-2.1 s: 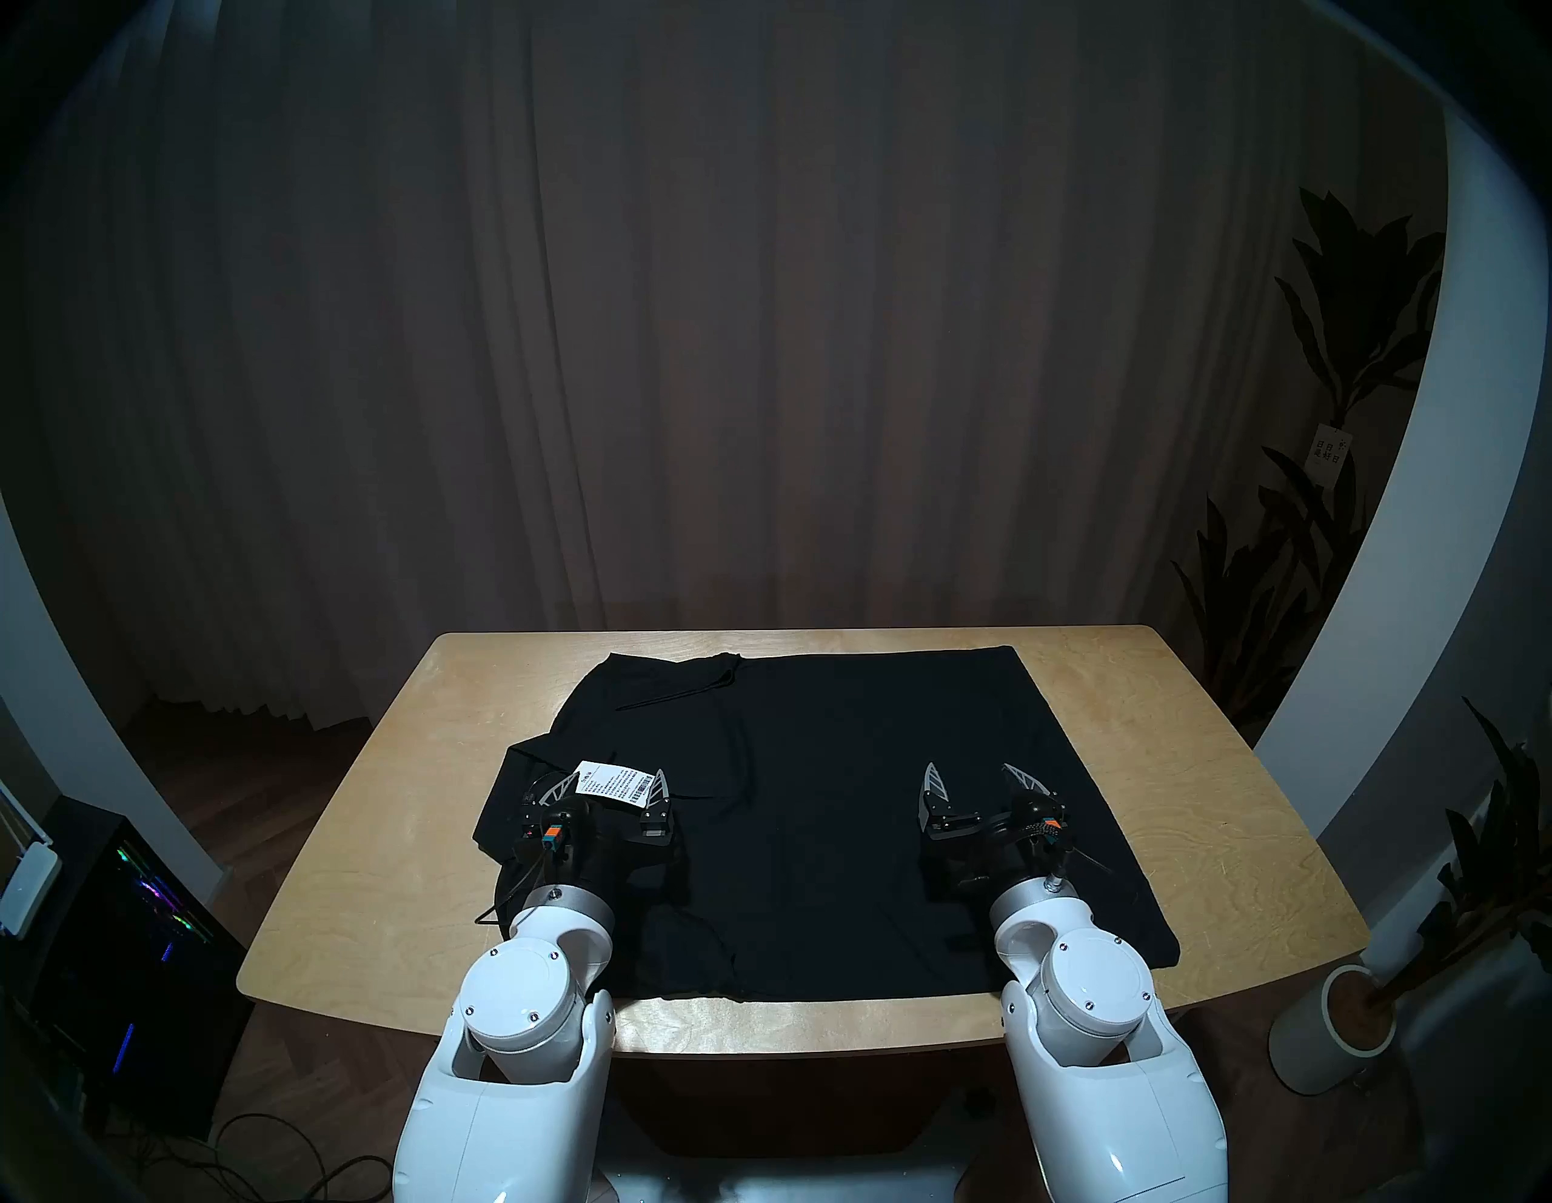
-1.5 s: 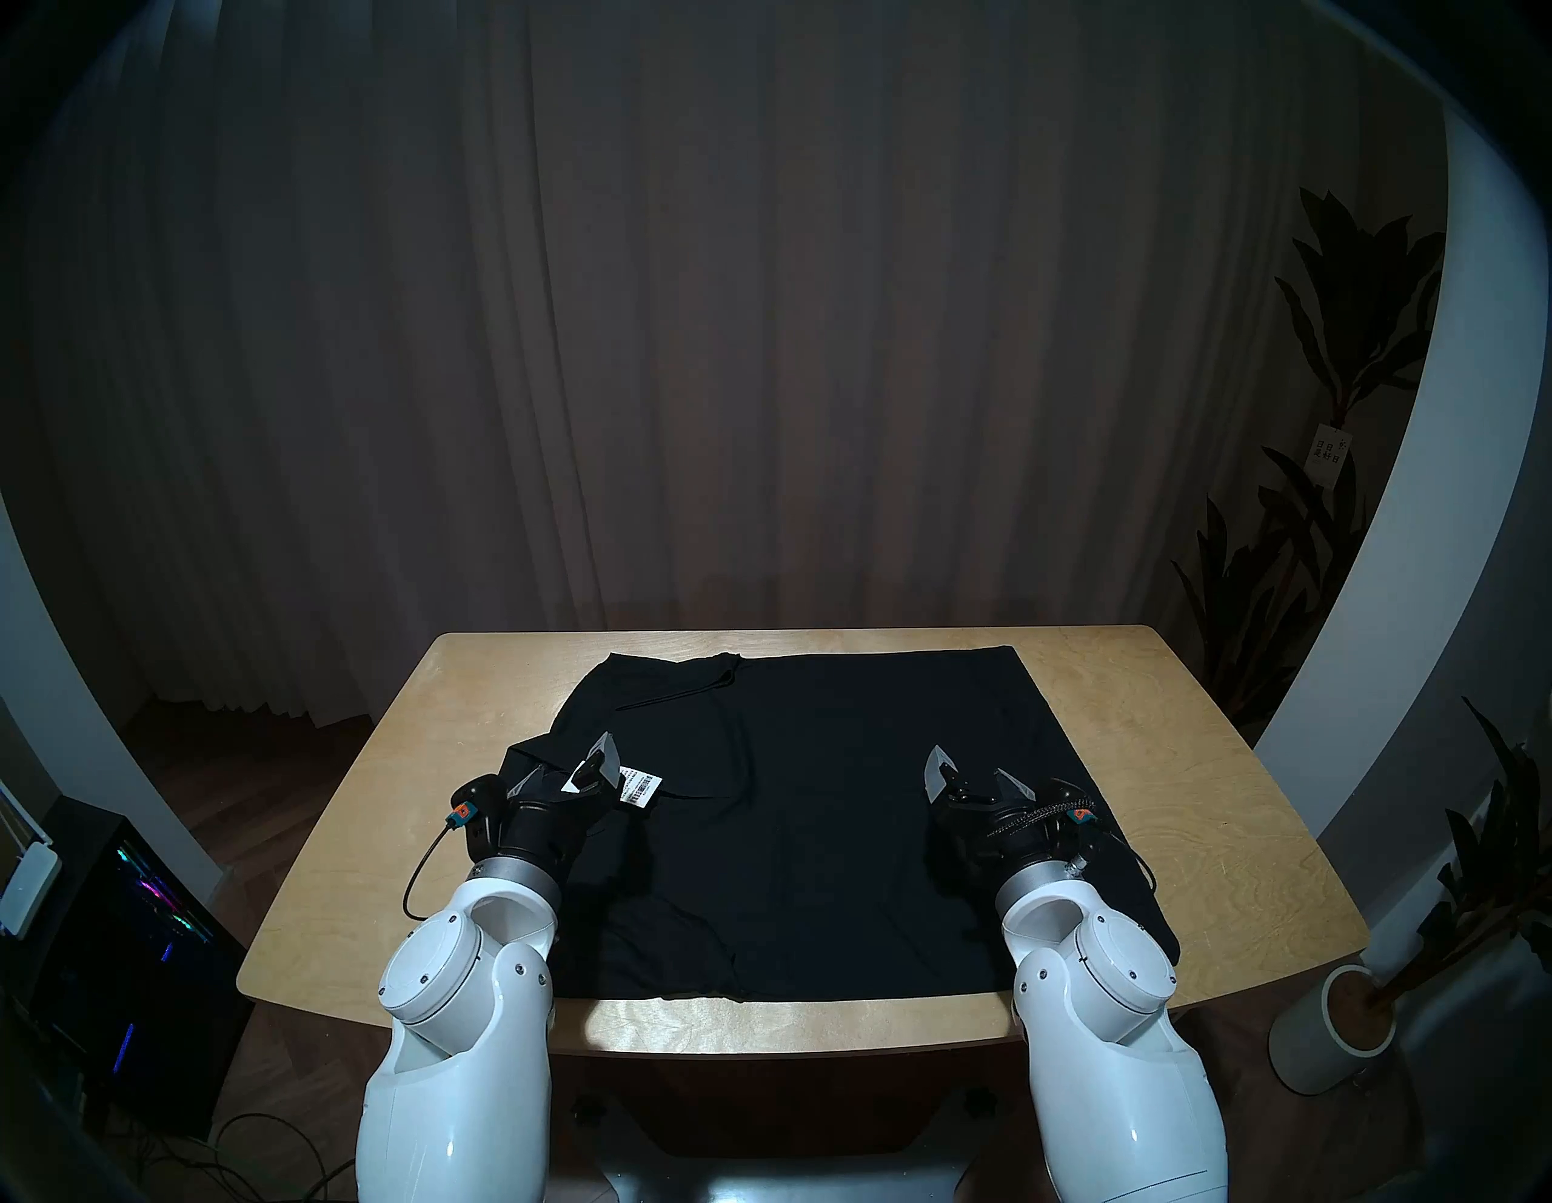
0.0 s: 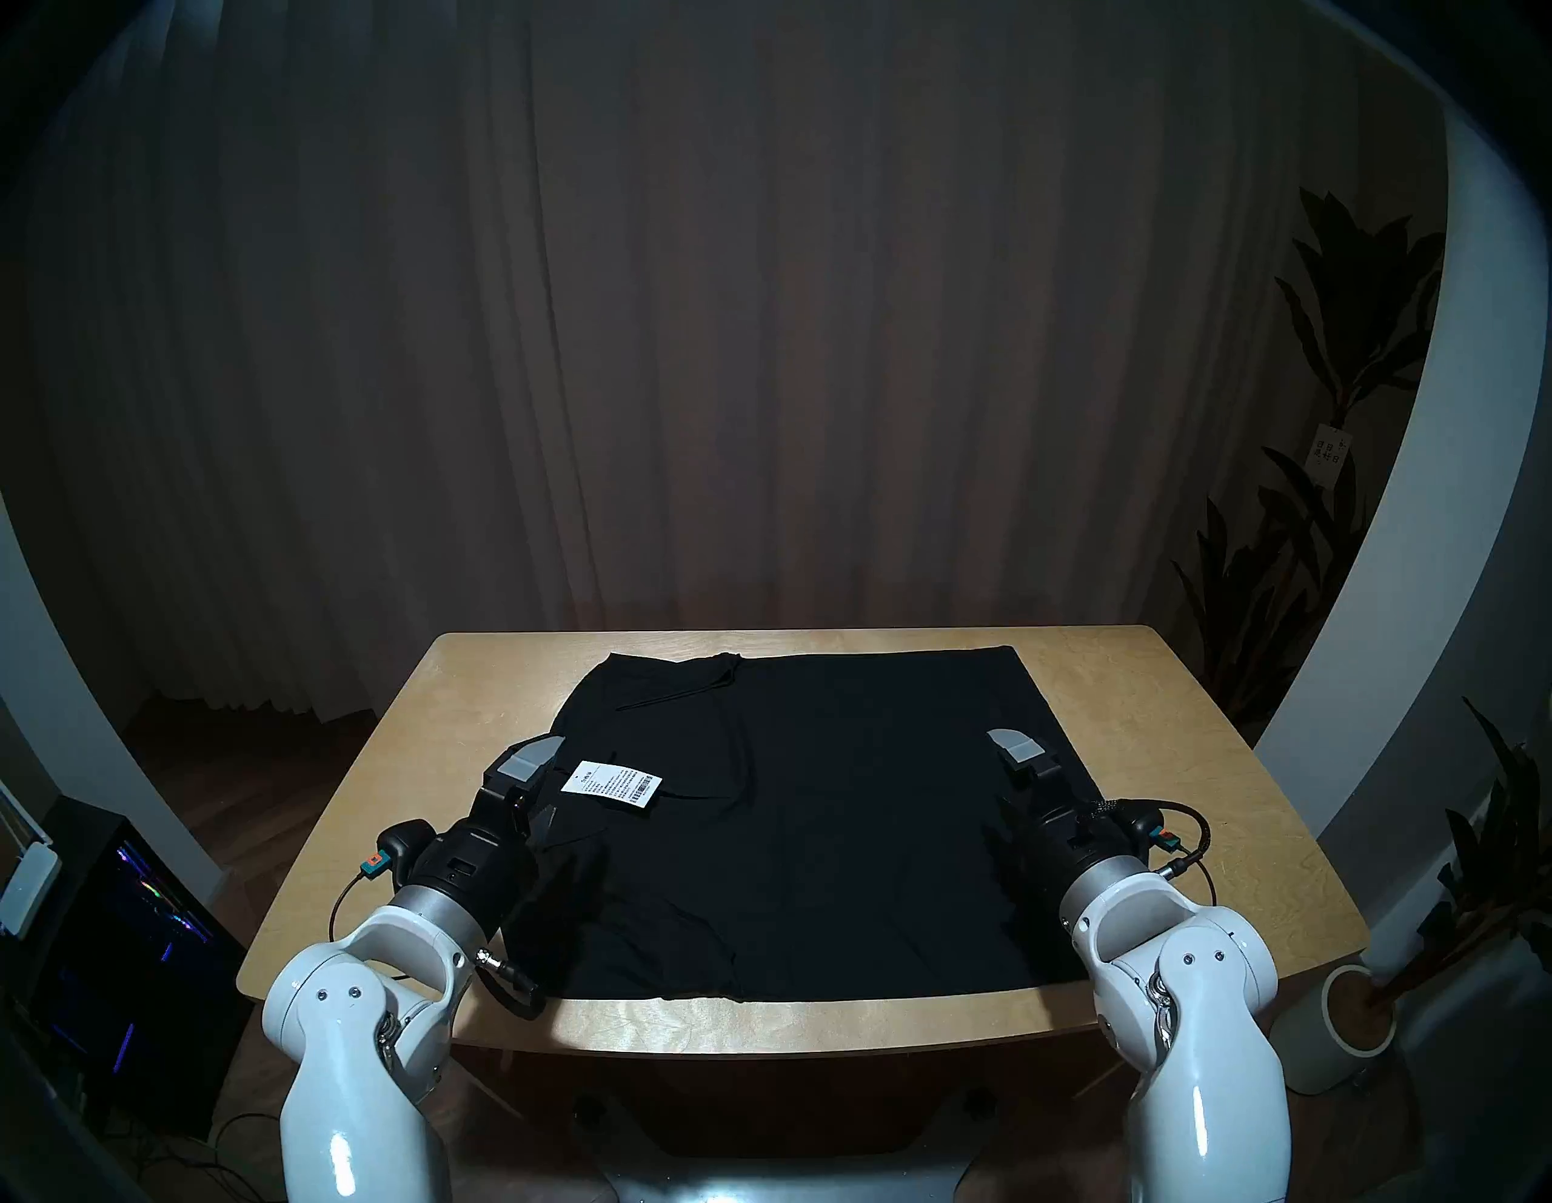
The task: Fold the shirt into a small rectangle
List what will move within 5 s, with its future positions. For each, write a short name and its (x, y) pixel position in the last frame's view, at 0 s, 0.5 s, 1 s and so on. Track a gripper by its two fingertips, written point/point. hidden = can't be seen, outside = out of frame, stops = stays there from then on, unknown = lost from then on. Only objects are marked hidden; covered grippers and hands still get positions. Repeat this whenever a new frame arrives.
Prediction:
robot's left gripper: (555, 807)/(563, 747) (565, 826)/(573, 760) (564, 845)/(563, 776) (563, 897)/(563, 825) (567, 917)/(566, 846) (559, 958)/(561, 884) (578, 980)/(580, 906) (560, 998)/(560, 924) (566, 987)/(569, 916) (563, 993)/(574, 921) (563, 1008)/(576, 933)
robot's right gripper: (996, 795)/(987, 735) (1003, 822)/(986, 758) (1000, 849)/(1002, 776) (1020, 846)/(1026, 771) (1037, 877)/(1048, 801) (1055, 903)/(1068, 827) (1058, 921)/(1068, 845) (1065, 933)/(1079, 857) (1088, 963)/(1109, 887) (1108, 971)/(1128, 896) (1110, 975)/(1130, 900)

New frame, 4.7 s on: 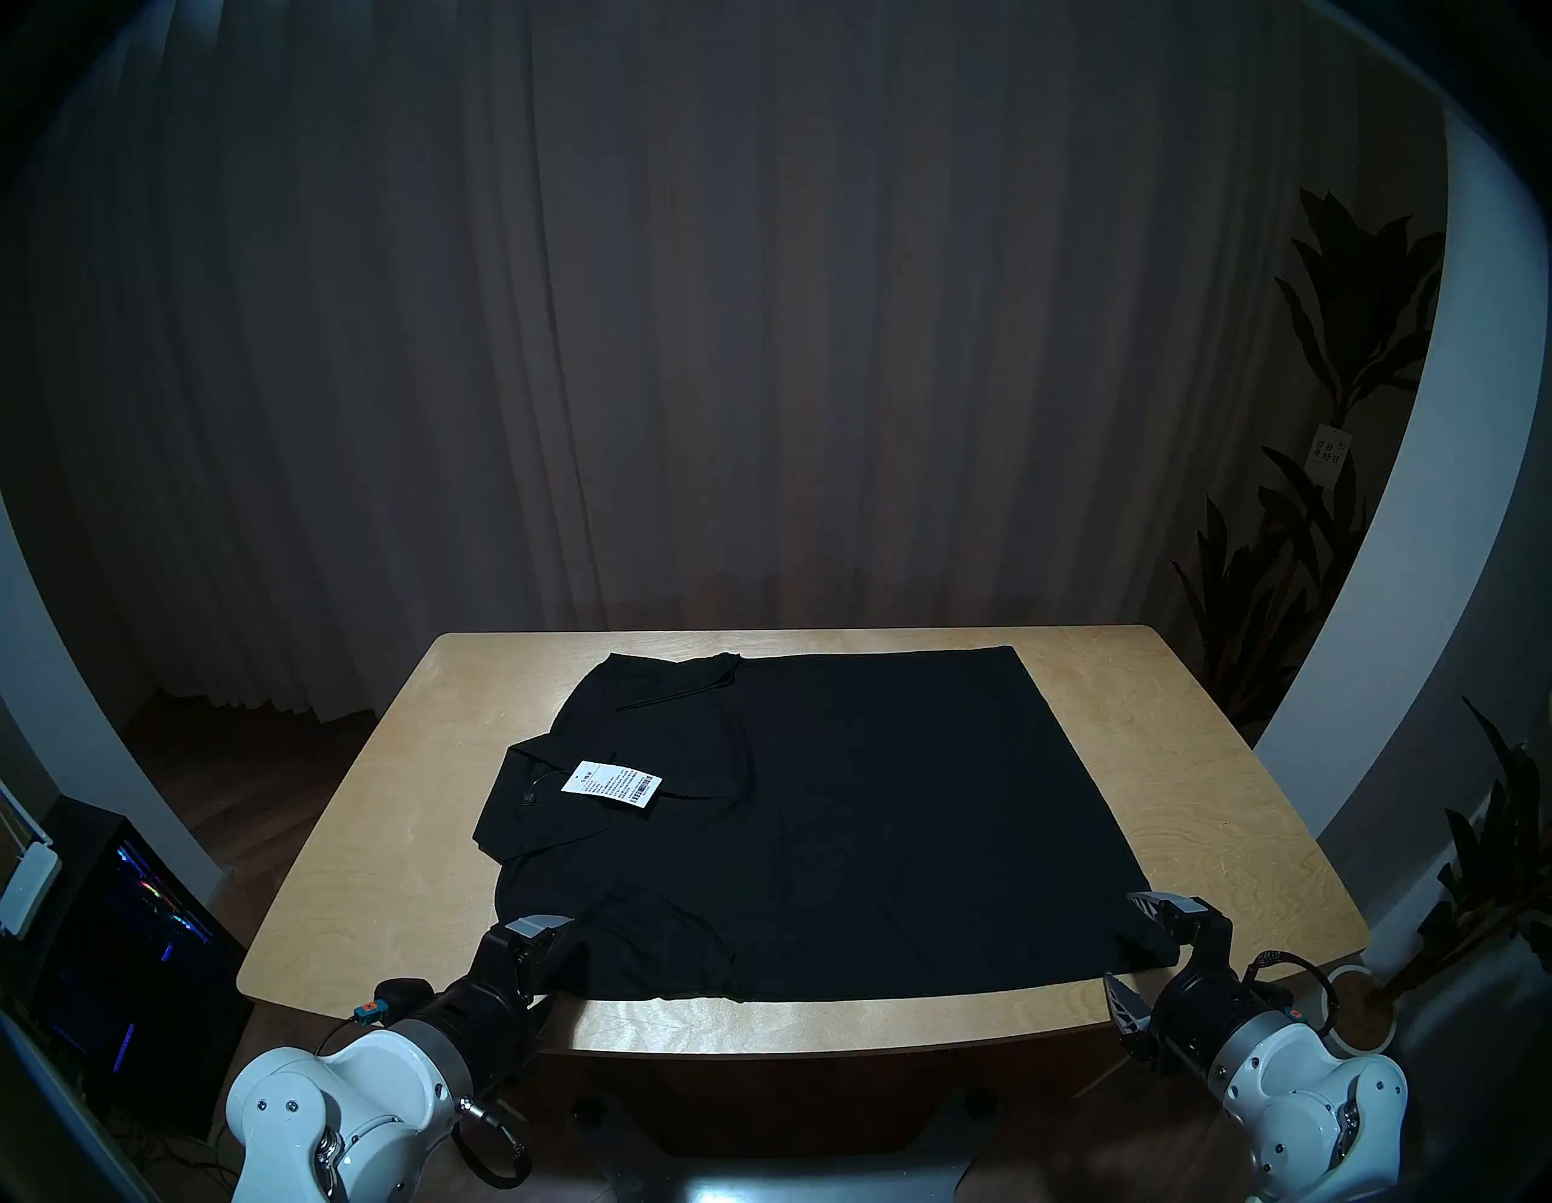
black shirt: (820, 827) (820, 827) (820, 827) (817, 827) (816, 819) (815, 810) (812, 796) (805, 774) (805, 762) (788, 749) (803, 737)
robot's left gripper: (558, 1002)/(571, 928) (566, 1007)/(581, 932) (569, 993)/(587, 918) (570, 983)/(589, 908) (572, 962)/(579, 934) (563, 938)/(564, 936) (554, 920)/(555, 917) (551, 873)/(552, 871) (532, 810)/(532, 808) (524, 774)/(525, 772) (546, 735)/(547, 733)
robot's right gripper: (1107, 972)/(1127, 897) (1113, 973)/(1132, 899) (1124, 967)/(1138, 892) (1119, 947)/(1130, 876) (1117, 938)/(1126, 871) (1122, 913)/(1124, 894) (1141, 873)/(1141, 871) (1147, 825)/(1147, 823) (1123, 821)/(1123, 818) (1045, 746)/(1046, 744) (1073, 701)/(1074, 699)

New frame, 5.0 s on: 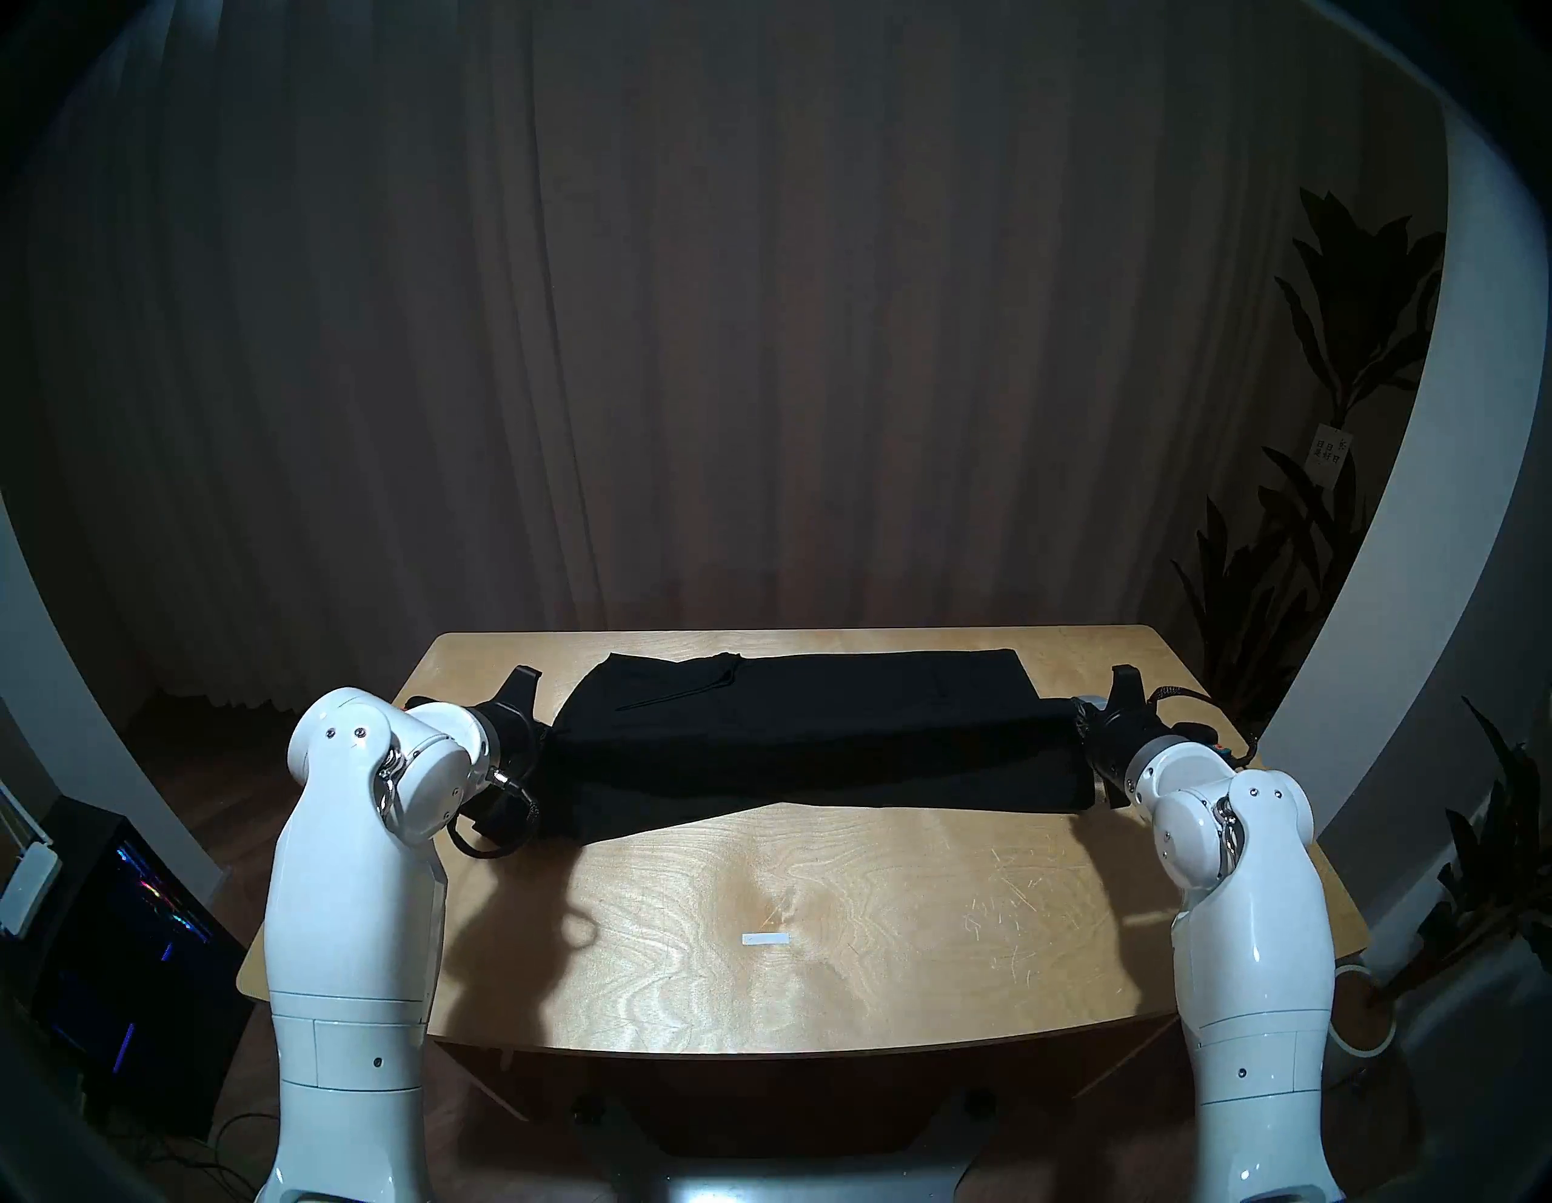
robot's left gripper: (546, 735)/(547, 733) (562, 703)/(563, 701) (579, 689)/(580, 688) (586, 679)/(587, 677) (592, 659)/(593, 658) (600, 649)/(601, 647) (591, 639)/(592, 638) (589, 647)/(590, 645) (570, 674)/(604, 626) (569, 647)/(602, 599) (580, 646)/(614, 599)
robot's right gripper: (1073, 701)/(1074, 699) (1073, 665)/(1073, 663) (1071, 626)/(1071, 624) (1052, 638)/(1052, 636) (1048, 636)/(1048, 635) (1030, 629)/(1030, 627) (1034, 625)/(1034, 623) (1038, 639)/(1038, 637) (1044, 637)/(1044, 635) (1061, 635)/(1051, 581) (1072, 620)/(1064, 563)

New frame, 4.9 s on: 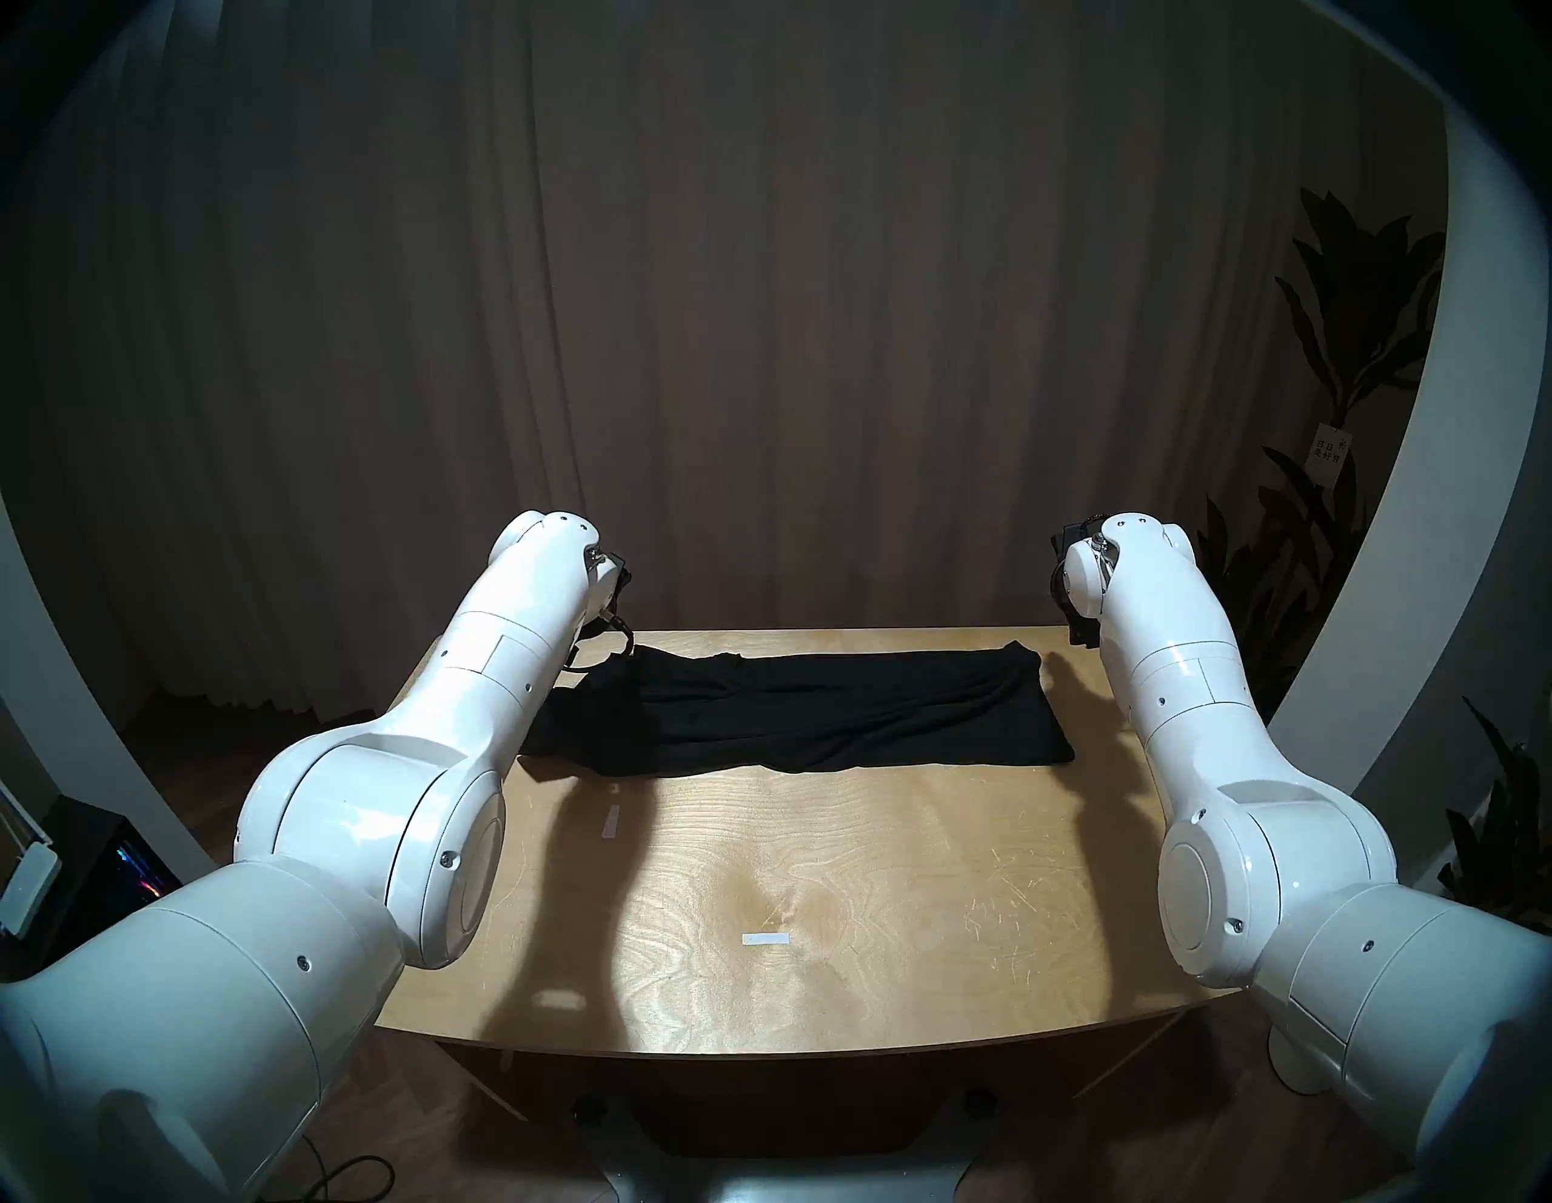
robot's left gripper: (579, 644)/(612, 597) (577, 593)/(611, 546) (564, 618)/(598, 571) (550, 656)/(583, 609) (529, 622)/(559, 573) (519, 640)/(548, 590) (524, 670)/(553, 621) (518, 666)/(548, 617) (523, 672)/(553, 623) (532, 678)/(563, 628) (511, 663)/(537, 608)
robot's right gripper: (1070, 618)/(1062, 561) (1074, 598)/(1068, 541) (1045, 619)/(1033, 563) (1041, 637)/(1025, 583) (1042, 649)/(1023, 596) (1038, 666)/(1016, 615) (1032, 655)/(1006, 606) (1018, 665)/(986, 619) (1002, 683)/(966, 640) (998, 667)/(959, 628) (997, 654)/(953, 619)

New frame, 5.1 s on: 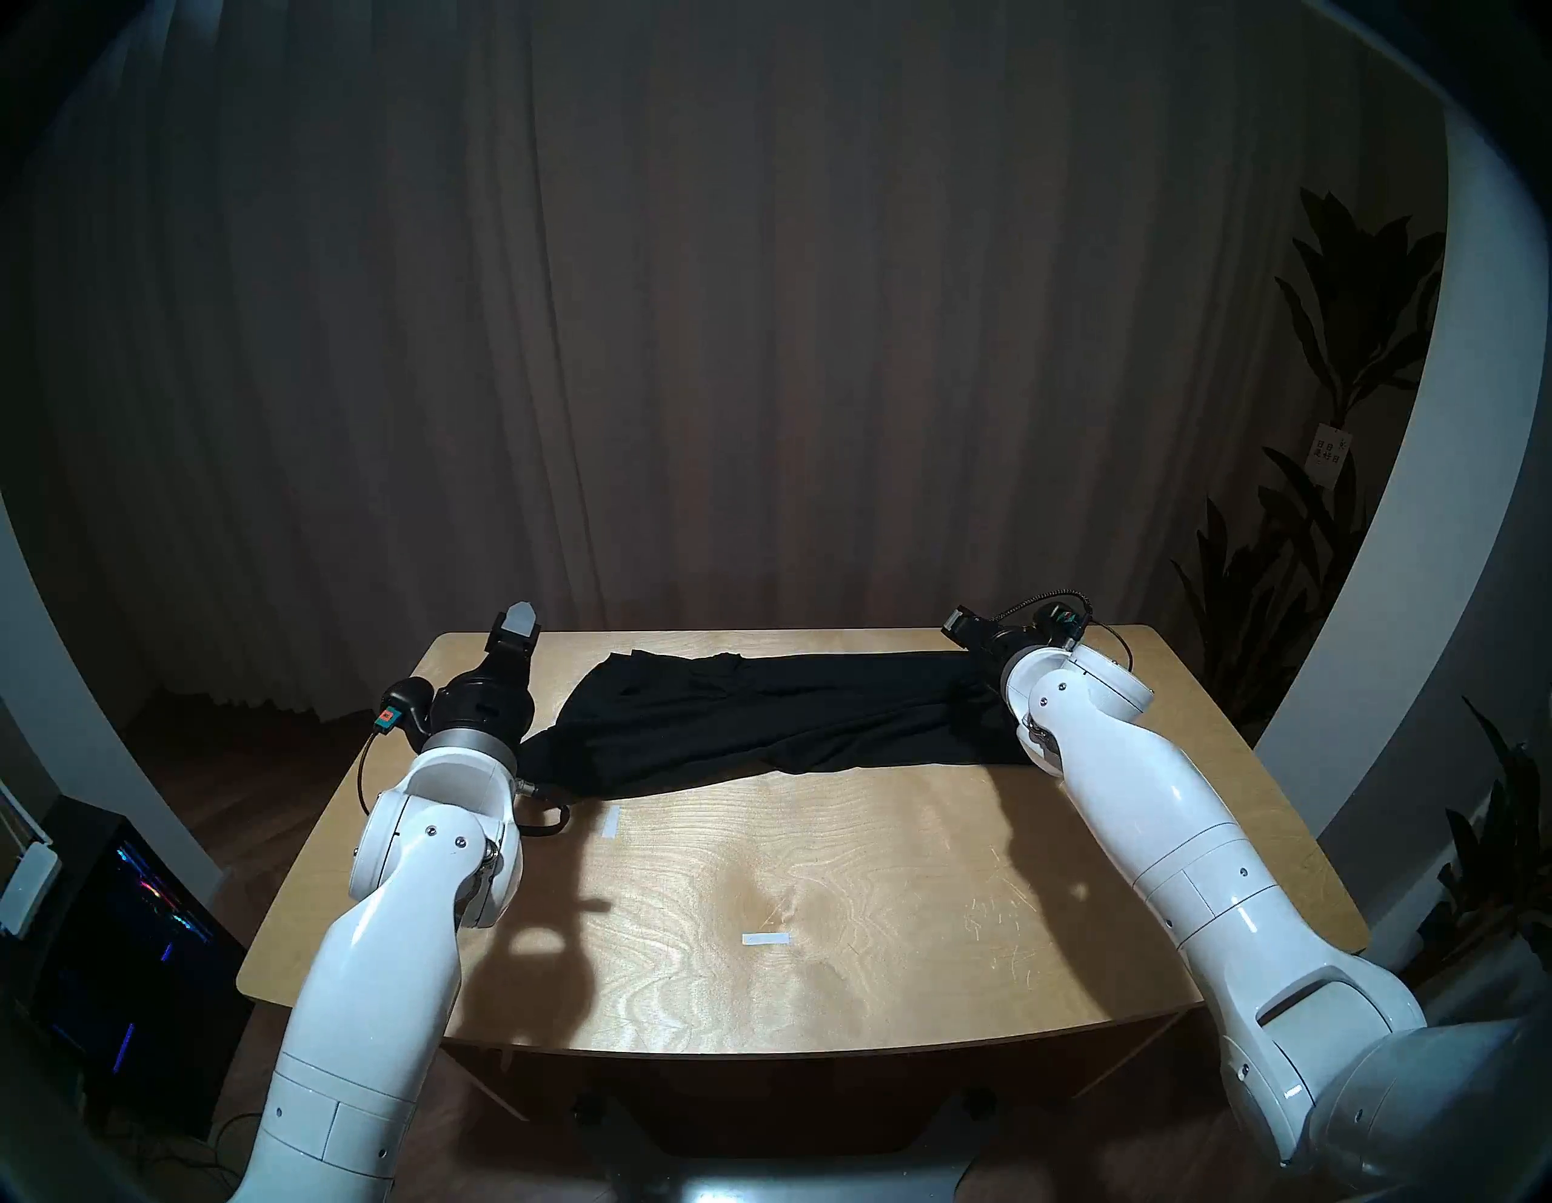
robot's left gripper: (504, 666)/(525, 610) (484, 739)/(492, 673) (506, 837)/(507, 762) (519, 835)/(531, 765) (552, 837)/(561, 770) (568, 813)/(573, 750) (568, 785)/(572, 724) (579, 760)/(586, 702) (591, 743)/(604, 688) (604, 737)/(629, 684) (615, 726)/(647, 677)
robot's right gripper: (998, 651)/(953, 618) (1019, 638)/(968, 611) (1026, 625)/(970, 607) (1035, 629)/(979, 613) (1053, 587)/(995, 573) (1065, 581)/(1005, 568) (1075, 591)/(1014, 578) (1087, 594)/(1025, 579) (1097, 601)/(1033, 584) (1120, 603)/(1055, 583) (1142, 608)/(1078, 585)

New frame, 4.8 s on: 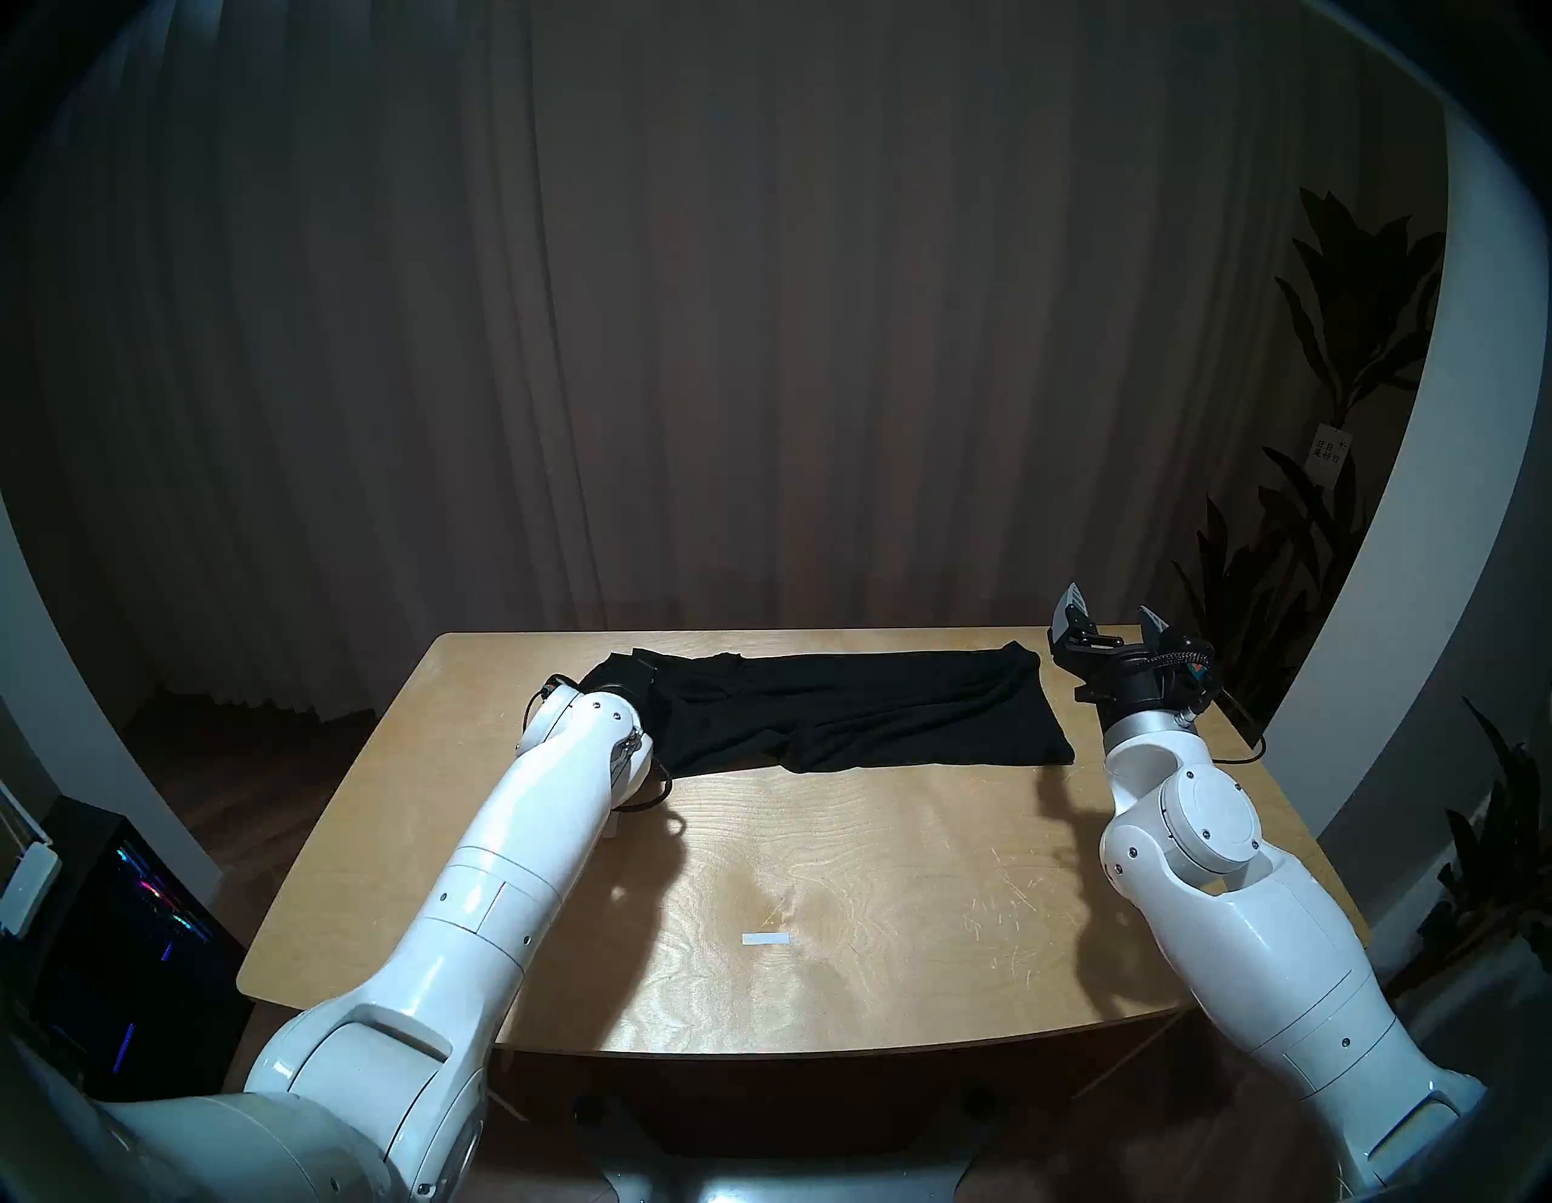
black shirt: (817, 711) (819, 710) (822, 708) (834, 706) (854, 703) (873, 699) (890, 695) (901, 694) stops
robot's left gripper: (613, 730)/(643, 680) (617, 725)/(649, 676) (636, 717)/(639, 712) (646, 663)/(650, 658) (696, 623)/(700, 618) (776, 610)/(781, 606) (845, 606)/(851, 604) (901, 610)/(907, 608) (919, 601)/(926, 599) stops
robot's right gripper: (1136, 606)/(1072, 584) (1144, 606)/(1082, 583) (1149, 605)/(1087, 581) (1150, 609)/(1088, 585) (1164, 628)/(1104, 601) (1196, 658)/(1137, 626) (1222, 678)/(1165, 644) (1242, 690)/(1186, 654) (1273, 721)/(1218, 682) (1284, 761)/(1230, 719) (1288, 796)/(1235, 752)

